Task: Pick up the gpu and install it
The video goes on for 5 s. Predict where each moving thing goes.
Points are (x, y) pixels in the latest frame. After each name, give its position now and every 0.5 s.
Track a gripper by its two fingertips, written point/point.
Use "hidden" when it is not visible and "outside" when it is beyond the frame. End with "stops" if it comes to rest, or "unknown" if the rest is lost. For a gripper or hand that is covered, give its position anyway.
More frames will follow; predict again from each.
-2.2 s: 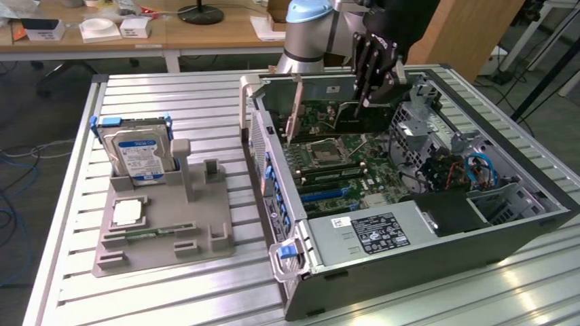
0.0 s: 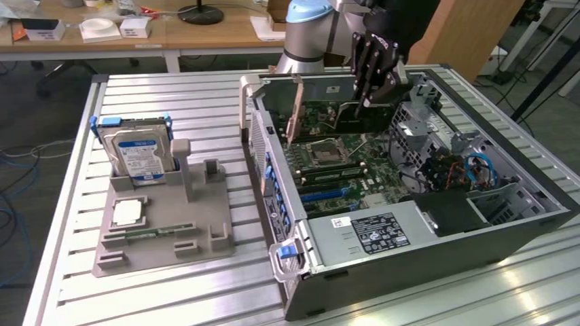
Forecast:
graphics card with metal bracket: (340, 120) (340, 120) (341, 120) (346, 128) (348, 134) (349, 137) (348, 141) (344, 145) (344, 148) stops
gripper: (356, 109)/(360, 116) (356, 109)/(360, 116) (355, 110)/(359, 117) (361, 115)/(366, 122) (363, 122)/(367, 128) (361, 127)/(366, 134) (363, 129)/(367, 135) (359, 132)/(364, 139) (357, 135)/(361, 142) (355, 139)/(360, 146) (355, 140)/(359, 147)

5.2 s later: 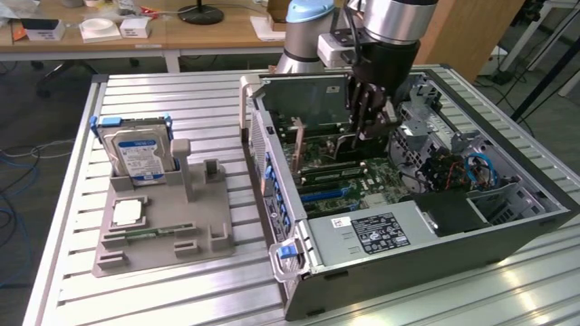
graphics card with metal bracket: (340, 152) (338, 154) (337, 156) (336, 159) (336, 165) (335, 170) stops
gripper: (354, 140)/(358, 147) (351, 142)/(355, 149) (350, 144)/(354, 151) (348, 146)/(351, 153) (349, 155)/(352, 162) (348, 160)/(351, 167) stops

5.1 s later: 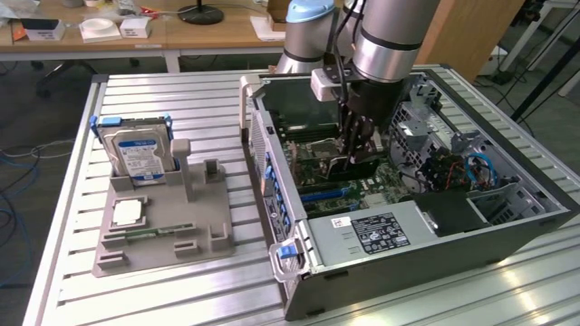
graphics card with metal bracket: (333, 172) (331, 174) (329, 177) (327, 179) (326, 180) (325, 181) (324, 182) stops
gripper: (345, 162)/(349, 169) (344, 162)/(347, 169) (340, 166)/(343, 173) (338, 170)/(341, 176) (334, 172)/(338, 178) (334, 172)/(337, 178) (334, 172)/(337, 179) (333, 174)/(336, 181) stops

